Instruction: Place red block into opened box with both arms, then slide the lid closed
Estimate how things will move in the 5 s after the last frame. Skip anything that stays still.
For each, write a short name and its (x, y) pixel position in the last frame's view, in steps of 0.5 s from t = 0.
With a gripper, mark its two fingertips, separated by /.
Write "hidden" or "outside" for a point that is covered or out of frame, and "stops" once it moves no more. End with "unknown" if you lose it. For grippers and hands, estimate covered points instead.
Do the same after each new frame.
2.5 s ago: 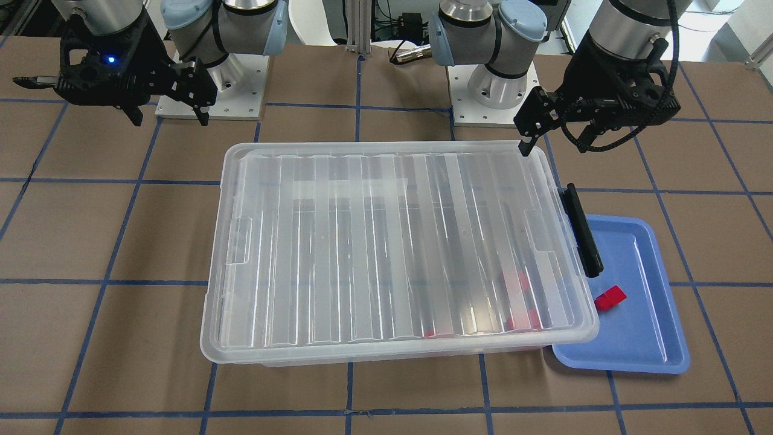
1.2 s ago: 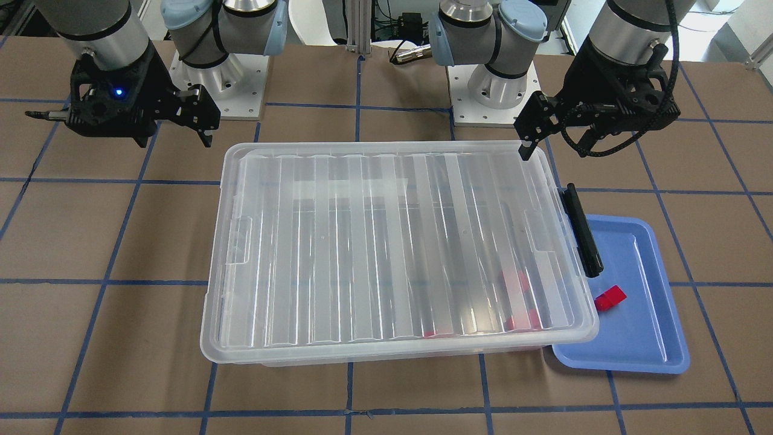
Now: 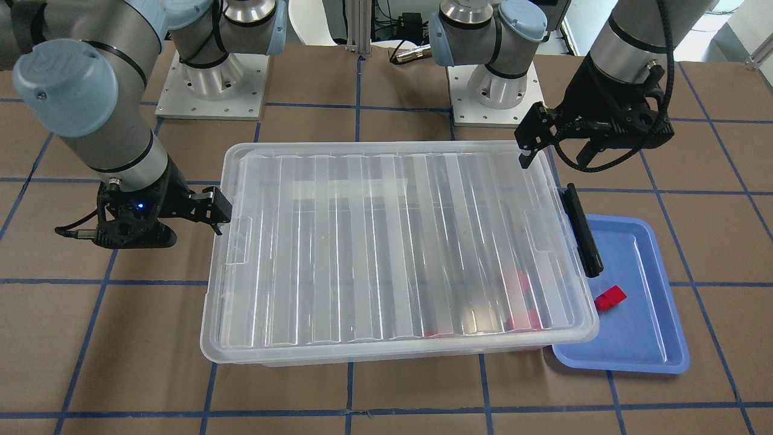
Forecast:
red block: (610, 297) (610, 297) (610, 297) (610, 297) (610, 297) (613, 299) (623, 306) (633, 312) (619, 303) (586, 280) (553, 259)
clear plastic lid: (393, 250) (389, 251) (385, 251) (373, 251) (336, 252) (306, 253) (293, 253) (280, 253) stops
robot's left gripper: (577, 165)/(525, 165) (626, 201)/(573, 197) (680, 235)/(635, 225) (661, 271)/(622, 253) (643, 292)/(606, 273) (634, 301)/(599, 281) (630, 306)/(599, 288) (624, 306)/(610, 298) (672, 306)/(656, 298) (672, 270)/(654, 264) (556, 247)/(538, 243)
robot's right gripper: (218, 230)/(163, 232) (223, 244)/(168, 246) (226, 249)/(172, 252) (207, 252)/(151, 255) (163, 254)/(105, 254) (134, 254)/(75, 253) (109, 253)/(49, 253) (103, 252)/(42, 253) (104, 244)/(43, 244) (105, 178)/(40, 177) (112, 139)/(47, 137)

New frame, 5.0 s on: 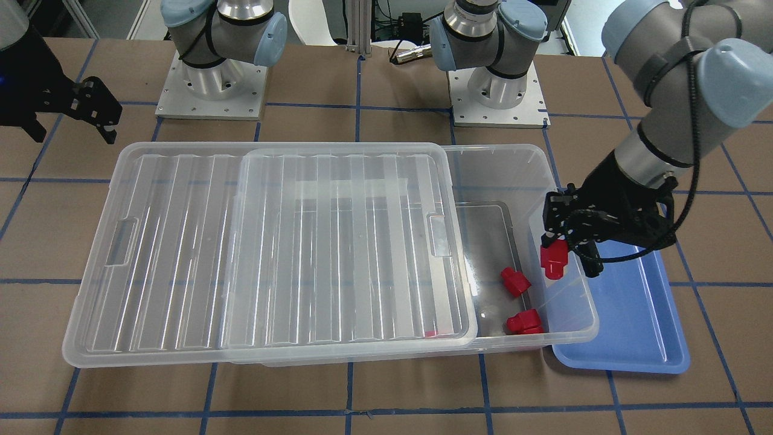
red block: (554, 259) (531, 261) (507, 264) (484, 267) stops
clear plastic lid: (274, 253) (274, 253) (274, 253) (274, 253) (274, 253) (274, 253) (274, 253) (274, 253) (278, 253) (292, 253) (313, 252)
robot's left gripper: (562, 248)/(544, 244) (517, 250)/(501, 247) (510, 255)/(491, 252) (536, 257)/(493, 250) (573, 235)/(521, 227) (589, 199)/(529, 192) (599, 188)/(539, 182) (589, 176)/(532, 174) (584, 173)/(529, 171) (590, 161)/(532, 159) (593, 152)/(533, 149)
robot's right gripper: (112, 140)/(46, 138) (114, 139)/(50, 137) (114, 140)/(50, 138) (113, 141)/(50, 139) (103, 145)/(38, 143) (74, 185)/(8, 184) (74, 216)/(11, 218) (82, 228)/(21, 230) (92, 228)/(34, 230) (105, 226)/(47, 230) (133, 229)/(77, 231)

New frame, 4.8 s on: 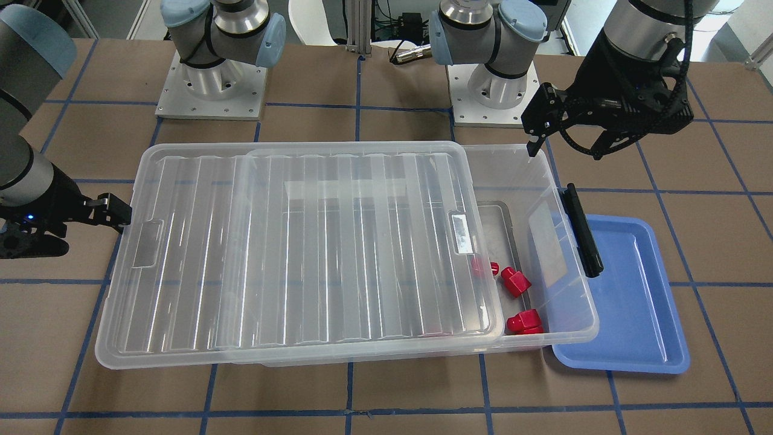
clear plastic lid: (301, 253) (335, 252) (368, 251) (379, 251) (388, 250) stops
robot's left gripper: (591, 156)/(532, 153) (597, 144)/(537, 141) (598, 140)/(537, 136) stops
robot's right gripper: (123, 228)/(66, 231) (160, 231)/(104, 231) (192, 231)/(138, 230) (207, 231)/(154, 229) (199, 226)/(142, 223) (194, 171)/(132, 168) (213, 148)/(152, 147) (219, 148)/(159, 148) (206, 149)/(145, 146) stops

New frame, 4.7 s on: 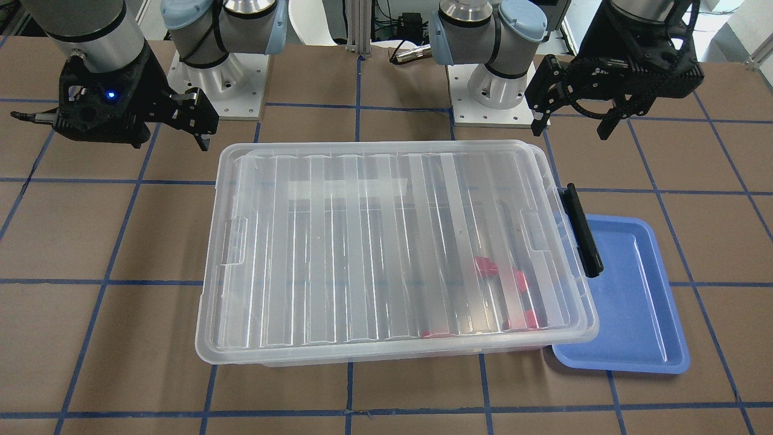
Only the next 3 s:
robot's left gripper: (597, 136)/(537, 133) (596, 138)/(536, 134) (589, 149)/(531, 145) (588, 166)/(531, 166) (586, 173)/(529, 174) (586, 167)/(528, 167) (577, 166)/(521, 166)

